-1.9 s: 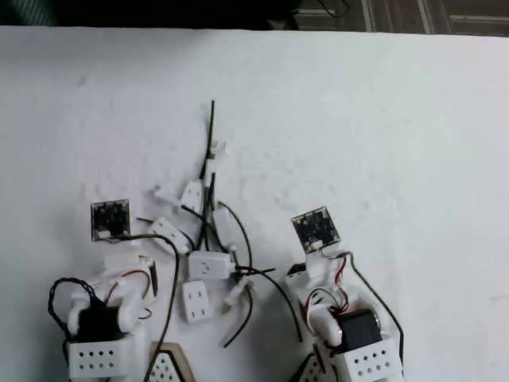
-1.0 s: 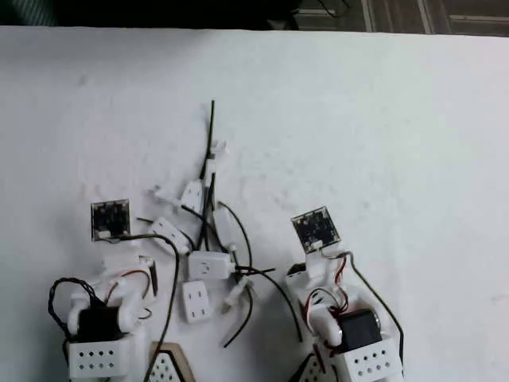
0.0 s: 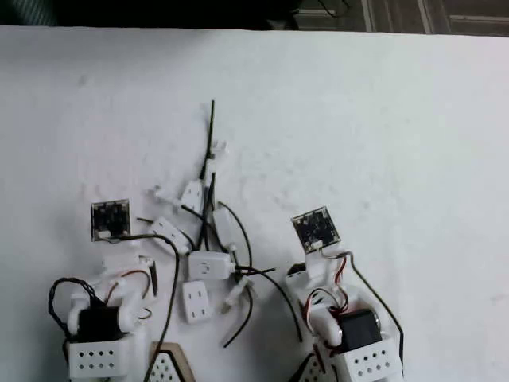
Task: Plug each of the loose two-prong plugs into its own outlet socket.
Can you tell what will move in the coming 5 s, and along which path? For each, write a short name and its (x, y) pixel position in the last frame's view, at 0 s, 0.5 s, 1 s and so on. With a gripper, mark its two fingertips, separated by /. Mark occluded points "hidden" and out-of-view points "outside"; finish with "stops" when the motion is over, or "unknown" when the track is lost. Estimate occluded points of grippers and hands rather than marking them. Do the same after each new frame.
white outlet socket with black cord: (221, 271) (221, 271) (221, 271) (221, 271) (221, 271) (221, 271) (221, 271) (221, 271) (224, 267) (227, 262) (230, 258)
white outlet socket with black cord: (228, 240) (228, 240) (228, 240) (228, 240) (228, 240) (228, 240) (228, 240) (228, 240) (229, 229) (231, 217) (232, 204)
white outlet socket with black cord: (171, 238) (171, 238) (171, 238) (171, 238) (171, 238) (171, 238) (171, 238) (171, 238) (174, 231) (178, 223) (182, 215)
white outlet socket with black cord: (197, 290) (197, 290) (197, 290) (197, 290) (197, 290) (197, 290) (197, 290) (197, 290) (198, 284) (198, 278) (199, 271)
white outlet socket with black cord: (195, 185) (195, 185) (195, 185) (195, 185) (195, 185) (195, 185) (195, 185) (195, 185) (197, 183) (200, 179) (203, 176)
white plug with black cord: (214, 165) (214, 165) (214, 165) (214, 165) (214, 165) (214, 165) (214, 165) (214, 165) (215, 161) (217, 157) (219, 152)
white plug with black cord: (241, 280) (241, 280) (241, 280) (241, 280) (241, 280) (241, 280) (241, 280) (241, 280) (242, 275) (243, 269) (244, 263)
white plug with black cord: (224, 271) (224, 271) (224, 271) (224, 271) (224, 271) (224, 271) (224, 271) (224, 271) (228, 271) (232, 271) (237, 271)
left gripper: (126, 269)/(135, 269) (115, 229)/(124, 232) (117, 202)/(125, 207) (124, 209)/(141, 217) (126, 215)/(148, 227) (138, 215)/(148, 239) (160, 221)/(166, 254) (167, 223)/(170, 254) (172, 218)/(176, 247) (178, 211)/(184, 239) (183, 204)/(192, 231)
right gripper: (293, 269)/(302, 265) (293, 269)/(302, 265) (293, 269)/(302, 265) (293, 269)/(302, 265) (286, 271)/(296, 267) (282, 276)/(291, 271) stops

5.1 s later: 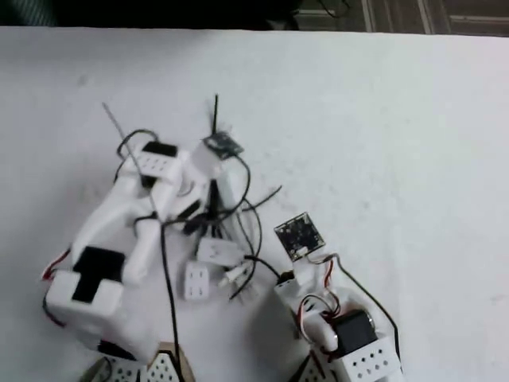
white outlet socket with black cord: (231, 257) (248, 235) (254, 227) (254, 227) (254, 227) (254, 227) (254, 227) (259, 232) (267, 242) (274, 251) (307, 241)
white outlet socket with black cord: (232, 201) (249, 181) (255, 173) (254, 173) (253, 173) (252, 174) (252, 174) (253, 174) (255, 174) (257, 174) (297, 166)
white outlet socket with black cord: (183, 213) hidden hidden hidden (185, 233) stops
white outlet socket with black cord: (199, 270) (216, 236) (223, 223) stops
white outlet socket with black cord: (204, 175) (219, 146) (225, 135) stops
white plug with black cord: (220, 151) hidden (243, 131) stops
white plug with black cord: (244, 262) (252, 243) (255, 235) (255, 235) (254, 237) (254, 237) (254, 237) (256, 237) (259, 236) (262, 235) (298, 211)
white plug with black cord: (238, 271) (241, 253) (243, 246) stops
left gripper: (185, 203)/(193, 229) (213, 178)/(223, 202) (216, 172)/(225, 197) (195, 182)/(210, 207) (172, 194)/(196, 219) (133, 215)/(158, 230) (109, 249)/(124, 255) (100, 264)/(110, 266) (102, 266)/(112, 267) stops
right gripper: (282, 277)/(291, 272) (286, 275)/(295, 270) (287, 274)/(297, 269) (288, 273)/(297, 269) (289, 272)/(299, 268) (297, 259)/(307, 255) (301, 237)/(311, 232) (289, 228)/(300, 222) (267, 228)/(279, 219) (244, 228)/(258, 216) (304, 209)/(317, 197)

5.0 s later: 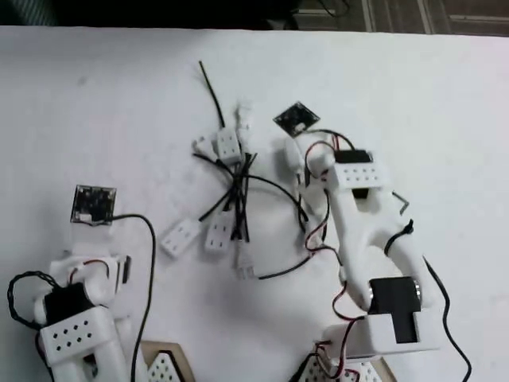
white outlet socket with black cord: (307, 241) (310, 244) (306, 238) (302, 232) (301, 228) (301, 224) (301, 220) (309, 203) (310, 203) (309, 217) (304, 232)
white outlet socket with black cord: (297, 166) (301, 168) hidden hidden hidden hidden hidden hidden (312, 167) (310, 169) (309, 169)
white plug with black cord: (298, 211) (295, 206) (290, 205) (285, 203) (284, 202) (287, 201) (289, 199) (305, 179) (316, 184) (289, 243) (280, 251)
right gripper: (304, 209)/(317, 197) (289, 220)/(302, 199) (287, 222)/(301, 200) (285, 224)/(300, 200) (287, 227)/(300, 205) (291, 229)/(303, 212) (296, 231)/(305, 218) (312, 209)/(320, 201) (332, 215)/(339, 205) (314, 262)/(316, 251) (303, 265)/(306, 254)

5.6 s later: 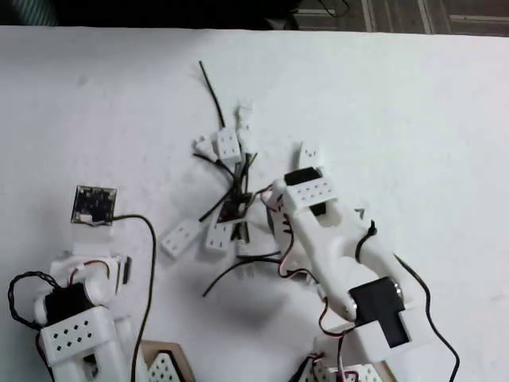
white outlet socket with black cord: (298, 249) (298, 251) (302, 245) (305, 238) (326, 217) (328, 214) stops
white plug with black cord: (270, 262) (271, 263) (275, 249) (278, 236) (277, 236) (279, 230) (265, 211) (238, 194) (211, 192) (185, 201) (162, 209)
left gripper: (103, 267)/(113, 269) (103, 267)/(113, 269) (103, 267)/(113, 269) (103, 267)/(113, 269) (103, 267)/(113, 269) (103, 267)/(113, 269) (102, 268)/(112, 269) (100, 269)/(109, 270) (89, 270)/(99, 270) (73, 273)/(83, 271) (60, 275)/(70, 271)
right gripper: (291, 268)/(293, 257) (293, 271)/(295, 260) (296, 263)/(298, 252) (299, 255)/(302, 244) (299, 250)/(302, 238) (300, 237)/(303, 227) (283, 220)/(288, 211) (255, 207)/(262, 198) (226, 207)/(234, 198) (197, 215)/(206, 207) (174, 222)/(182, 214)

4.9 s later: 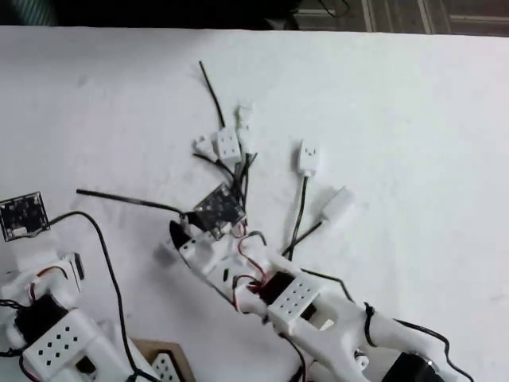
white plug with black cord: (163, 208) (159, 213) (156, 213) (152, 212) (152, 212) (154, 214) (156, 215) (157, 218) (159, 222) (163, 226) (158, 220)
right gripper: (174, 222)/(183, 213) (172, 224)/(181, 215) (168, 223)/(177, 213) (165, 221)/(173, 212) (164, 221)/(173, 211) (166, 221)/(175, 211) (169, 221)/(177, 211) (170, 225)/(177, 214) (171, 228)/(178, 217) (173, 231)/(179, 221) (171, 226)/(177, 216)

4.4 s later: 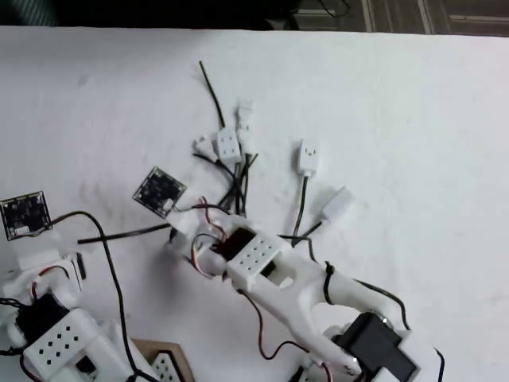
white outlet socket with black cord: (185, 235) (185, 235) (185, 235) (186, 236) (190, 235) (204, 228) (218, 221) (227, 216) hidden hidden hidden
white outlet socket with black cord: (222, 223) (222, 223) (222, 223) (222, 223) (224, 223) (235, 224) (246, 225) (268, 216) (292, 202) stops
white plug with black cord: (216, 160) (216, 160) (216, 160) (216, 160) (216, 160) hidden hidden hidden (235, 163) stops
white plug with black cord: (165, 228) (156, 220) (165, 221) (169, 225) (174, 226) (187, 216) (201, 207) (229, 156) (278, 92) (313, 100) (320, 103)
right gripper: (173, 232)/(180, 222) (169, 226)/(176, 216) (177, 226)/(183, 216) (178, 230)/(185, 220) (182, 231)/(189, 221) (195, 222)/(201, 212) (207, 213)/(214, 203) (234, 168)/(242, 160) (278, 103)/(287, 99) (309, 96)/(319, 94) (316, 95)/(326, 94)

